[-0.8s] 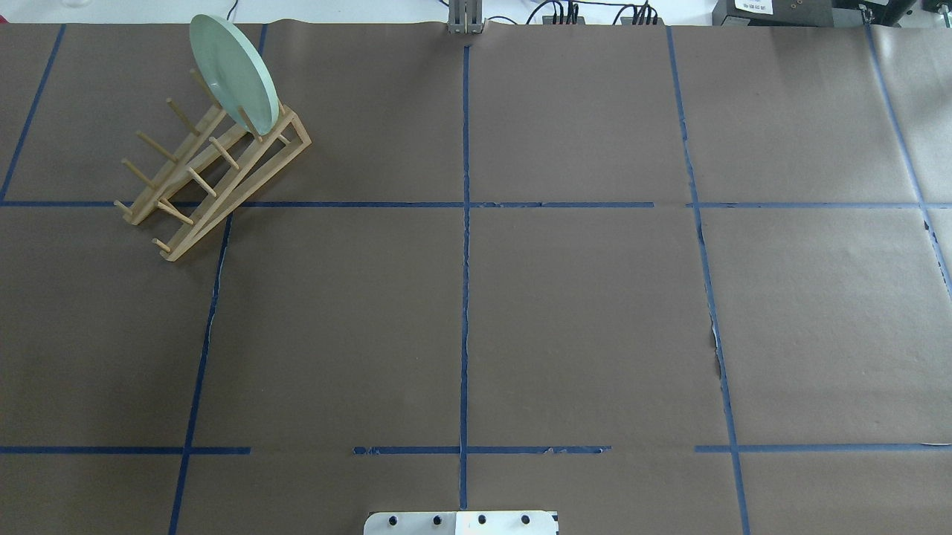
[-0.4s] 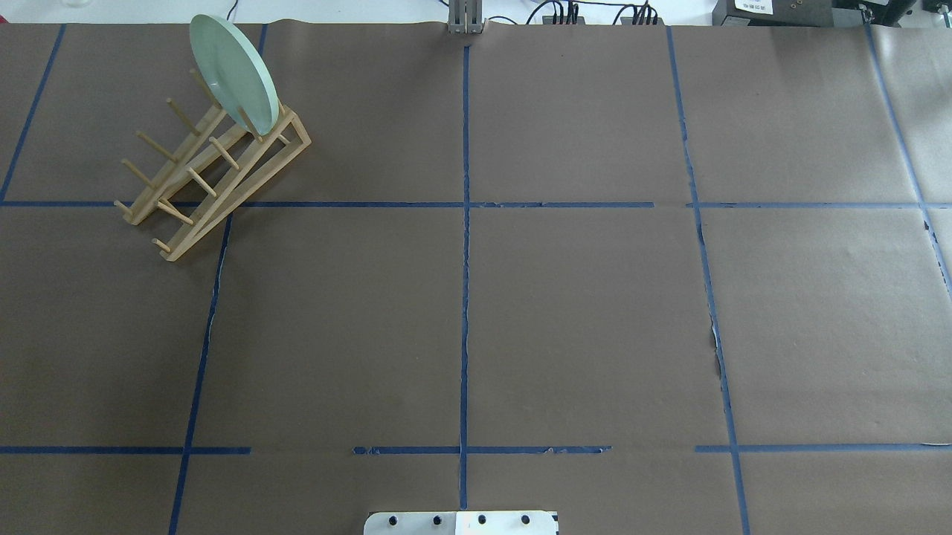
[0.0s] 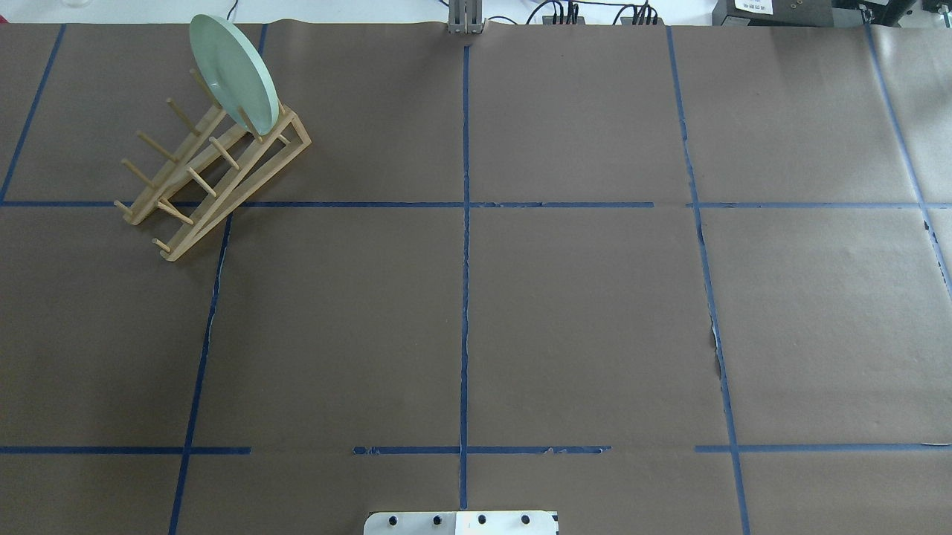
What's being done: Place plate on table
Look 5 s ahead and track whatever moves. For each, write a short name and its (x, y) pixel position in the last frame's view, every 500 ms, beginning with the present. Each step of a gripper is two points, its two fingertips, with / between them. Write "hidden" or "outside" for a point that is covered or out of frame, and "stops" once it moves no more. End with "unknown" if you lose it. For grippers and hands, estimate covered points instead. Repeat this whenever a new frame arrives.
pale green plate: (234, 74) (234, 74) (234, 74) (234, 74) (234, 74) (234, 74) (234, 74) (234, 74) (231, 71) (237, 57) (252, 38)
robot's left gripper: outside outside outside outside/(42, 16) (161, 72)/(189, 25) (201, 80)/(218, 32) (216, 68)/(229, 27) (212, 45)/(223, 8) (219, 28)/(224, 9) outside outside

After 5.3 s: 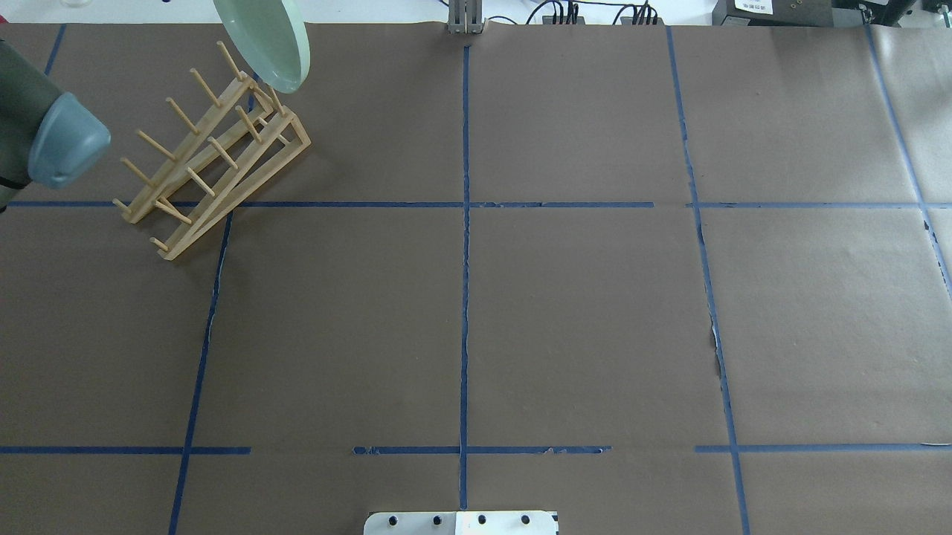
pale green plate: (260, 27) (329, 153) (312, 249) (307, 272) (327, 282) stops
robot's left gripper: outside (350, 86)/(351, 85) (352, 210)/(353, 210) (355, 250)/(368, 245) (306, 196)/(364, 191) (96, 90)/(164, 106) outside outside outside stops

